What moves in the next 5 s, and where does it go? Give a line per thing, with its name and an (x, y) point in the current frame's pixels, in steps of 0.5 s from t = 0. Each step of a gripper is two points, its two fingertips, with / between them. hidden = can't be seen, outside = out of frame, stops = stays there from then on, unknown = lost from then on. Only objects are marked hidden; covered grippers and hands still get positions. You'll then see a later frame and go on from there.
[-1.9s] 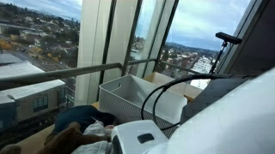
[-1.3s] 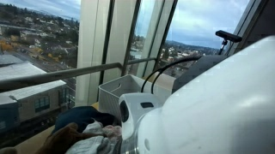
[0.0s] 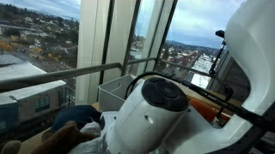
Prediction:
light grey knit cloth: (90, 143) (94, 142) (112, 139) (127, 139) (135, 139) (130, 136) (121, 129) (121, 124) (126, 117) (131, 110) (140, 95)
brown plush moose: (58, 143) (64, 142) (84, 139) (101, 138) (108, 138) (100, 136) (85, 132) (83, 127) (87, 123) (92, 119) (102, 105)
purple checkered garment: hidden hidden hidden hidden hidden hidden (156, 149) (150, 147) (149, 143) (148, 139) (150, 133)
dark teal garment: (78, 122) (81, 122) (91, 123) (95, 125) (97, 127) stops
gripper: outside outside outside outside outside (140, 150)/outside (136, 133)/(134, 138) (136, 127)/(135, 131) (140, 119)/(139, 123) (147, 106)/(146, 109) (156, 95)/(154, 98)

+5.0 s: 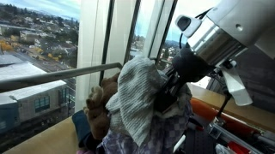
light grey knit cloth: (140, 95) (159, 71) (180, 30) (192, 1) hidden (184, 4) (174, 23) (167, 48) (156, 92) stops
brown plush moose: (102, 105) (124, 82) (150, 41) (168, 6) hidden (155, 11) (145, 39) (143, 63) (140, 95) (136, 90) (135, 89)
purple checkered garment: (150, 133) (158, 113) (181, 72) (204, 28) (207, 20) (192, 37) (177, 62) (170, 80) (174, 107) stops
dark teal garment: (98, 128) (103, 129) (122, 121) (138, 114) (130, 127) stops
pink shirt with orange print: (92, 152) (96, 152) (96, 152) (96, 152) stops
pale peach cloth: hidden hidden (160, 112) (185, 76) (186, 64) (171, 82) (163, 95) (165, 104) hidden hidden hidden
red plush radish with green leaves: hidden hidden hidden (171, 74) (166, 71) (145, 82) (142, 97) (142, 102) hidden hidden hidden
gripper: (156, 95)/(154, 98) (169, 78)/(167, 80) (190, 36)/(189, 37) outside outside outside (180, 31)/(178, 33) (175, 52)/(173, 54) (174, 53)/(169, 58) (174, 54)/(167, 61) (161, 73)/(150, 88)

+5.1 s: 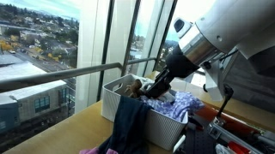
dark teal garment: (129, 127) (129, 127) (128, 128) (127, 129) (126, 129) (129, 118) (135, 105) (140, 93) (144, 96) (147, 102) (148, 105)
pink shirt with orange print: (98, 152) (98, 152) (99, 152) (97, 150) (95, 148) (102, 135) (120, 104) (142, 65) (149, 70) (152, 83) (151, 89)
gripper: (157, 78)/(147, 93) (134, 120)/(122, 144) outside outside outside (110, 132)/(110, 132) (122, 83)/(122, 83) (148, 44)/(148, 44) (159, 45)/(159, 45) (158, 75)/(158, 75) (160, 82)/(157, 86)

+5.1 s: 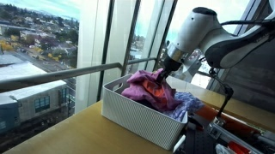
purple checkered garment: (177, 106) (177, 106) (177, 106) (177, 106) (177, 106) (176, 106) (174, 106) (173, 105) (172, 103) (170, 106) (170, 107)
dark teal garment: (148, 105) (148, 105) (148, 105) (148, 105) (148, 105) (148, 104) (147, 104) (147, 102) (151, 98) (151, 100) (151, 101)
pink shirt with orange print: (150, 90) (150, 90) (150, 90) (150, 90) (150, 90) (150, 90) (149, 89) (147, 89) (144, 89) (143, 91) (143, 91)
gripper: (161, 81)/(157, 85) (178, 65)/(171, 73) (189, 68)/(182, 77) (194, 83)/(190, 94) (196, 95)/(193, 107) (192, 104)/(191, 111) (189, 108)/(189, 108) (184, 95)/(184, 95) (176, 87)/(176, 87) (165, 98)/(165, 99) (160, 110)/(160, 110)

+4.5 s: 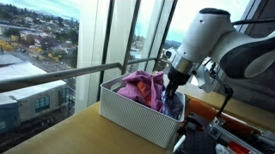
pink shirt with orange print: (143, 91) (143, 91) (143, 91) (143, 91) (144, 91) (144, 91) (143, 93) (141, 100) (140, 100) (141, 98) (141, 97)
gripper: (164, 99)/(164, 100) (160, 111)/(160, 111) (161, 101)/(159, 108) (169, 64)/(164, 73) (164, 64)/(161, 68) (154, 69)/(154, 69) (145, 84)/(145, 85) (137, 108)/(137, 108) (137, 107)/(136, 108) (144, 93)/(139, 100) (155, 69)/(147, 77)

